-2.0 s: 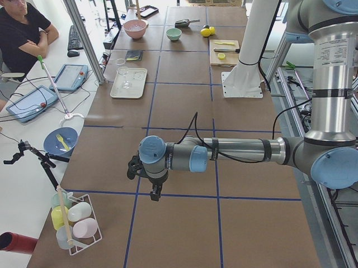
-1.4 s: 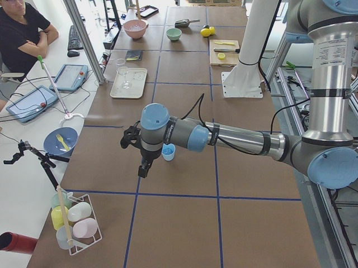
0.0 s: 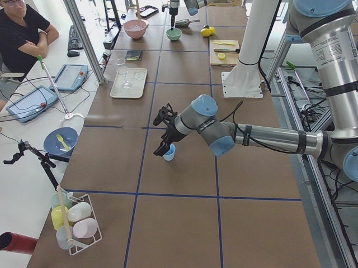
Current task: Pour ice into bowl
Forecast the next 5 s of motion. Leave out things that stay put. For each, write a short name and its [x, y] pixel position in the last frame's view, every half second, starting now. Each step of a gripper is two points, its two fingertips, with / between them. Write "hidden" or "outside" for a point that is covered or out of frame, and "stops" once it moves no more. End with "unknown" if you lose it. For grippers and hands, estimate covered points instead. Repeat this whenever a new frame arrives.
green bowl: [174, 35] [174, 35] [172, 35] [170, 35] [169, 39] [169, 47] [170, 54] [174, 63] [177, 71] [181, 78] [181, 85]
robot's left gripper: [155, 154]/[163, 139] [156, 153]/[163, 139] [155, 152]/[163, 138] [156, 152]/[163, 138] [164, 153]/[170, 138] [171, 149]/[174, 134] [180, 150]/[181, 136] [182, 157]/[181, 143] [175, 157]/[175, 143] [172, 157]/[171, 144] [170, 159]/[169, 146]
robot's right gripper: [173, 29]/[173, 25] [174, 32]/[174, 28] [175, 32]/[175, 32] [173, 33]/[173, 33] [169, 35]/[169, 35] [168, 40]/[169, 40] [174, 51]/[174, 50] [177, 60]/[177, 59] [180, 67]/[180, 67] [183, 74]/[183, 73] [182, 83]/[182, 83]

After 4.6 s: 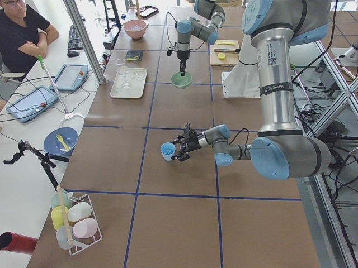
light blue cup: [168, 152] [168, 152] [167, 150] [162, 147] [159, 143] [159, 139] [157, 129] [161, 117] [168, 106] [174, 99] [176, 99]
green bowl: [181, 80] [182, 87] [182, 92] [183, 94] [184, 96] [182, 98] stops
robot's left gripper: [171, 158]/[171, 144] [169, 160]/[169, 147] [166, 160]/[165, 147] [163, 160]/[162, 150] [155, 150]/[156, 141] [154, 147]/[156, 138] [152, 137]/[154, 128] [151, 122]/[154, 116] [161, 109]/[165, 106] [168, 101]/[171, 101] [170, 95]/[173, 100]
robot's right gripper: [183, 75]/[183, 75] [182, 84]/[182, 84] [184, 88]/[185, 87] [186, 89]/[186, 89] [184, 91]/[184, 91] [182, 93]/[182, 91] [177, 83]/[180, 78] [178, 69]/[181, 64] [180, 64]/[182, 59] stops

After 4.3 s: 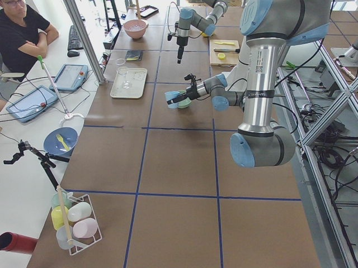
light blue cup: [173, 99] [175, 99] [177, 99] [178, 99] [178, 97] [178, 94] [179, 90] [180, 86] [179, 91] [178, 97] [176, 103]
robot's left gripper: [167, 103]/[171, 102] [169, 96]/[172, 100] [172, 94]/[175, 101] [173, 94]/[175, 103] [173, 89]/[175, 99] [173, 88]/[175, 99] [173, 84]/[175, 95] [174, 82]/[177, 92] [172, 81]/[177, 90] [170, 91]/[175, 96] [170, 105]/[175, 107]
robot's right gripper: [179, 63]/[181, 58] [179, 63]/[180, 58] [179, 63]/[180, 58] [179, 63]/[180, 59] [179, 63]/[181, 58] [179, 63]/[181, 59] [179, 63]/[181, 59] [180, 64]/[181, 59] [180, 64]/[181, 60] [179, 66]/[181, 62] [179, 72]/[181, 68]

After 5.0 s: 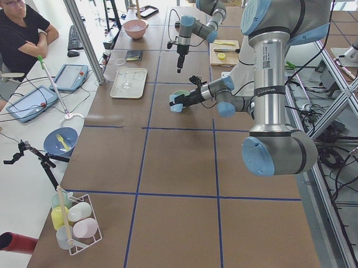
light blue cup: [176, 103] [174, 112] [172, 121] [170, 130] [170, 140] [169, 144] [167, 146] [166, 148] [166, 150] stops
green bowl: [182, 99] [182, 99] [182, 99] [182, 99] [180, 95] [178, 83] [177, 67] [176, 55] [177, 49] [178, 42] [180, 40]
robot's left gripper: [170, 106]/[175, 108] [166, 122]/[171, 122] [164, 131]/[169, 129] [164, 136]/[168, 132] [165, 149]/[169, 143] [166, 150]/[168, 141] [164, 152]/[164, 142] [162, 157]/[161, 148] [162, 160]/[162, 151] [164, 161]/[164, 148] [166, 157]/[166, 144]
robot's right gripper: [179, 73]/[181, 68] [180, 84]/[182, 78] [182, 95]/[184, 88] [183, 96]/[184, 93] [183, 93]/[183, 92] [177, 77]/[177, 77] [175, 59]/[175, 59] [177, 49]/[177, 48] [178, 43]/[178, 42] [177, 38]/[177, 38] [179, 35]/[179, 35]

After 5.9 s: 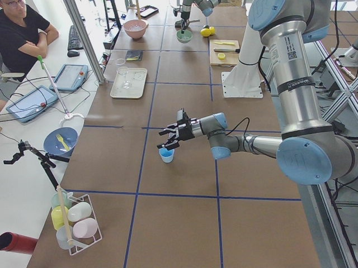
robot's left gripper: [157, 146]/[159, 135] [157, 146]/[159, 134] [156, 148]/[160, 136] [150, 151]/[157, 140] [146, 159]/[156, 147] [146, 179]/[157, 164] [153, 192]/[161, 173] [156, 196]/[162, 176] stops
robot's right gripper: [183, 33]/[183, 33] [182, 29]/[182, 28] [182, 26]/[180, 22] [181, 16]/[179, 11] [182, 4]/outside [183, 3]/outside stops

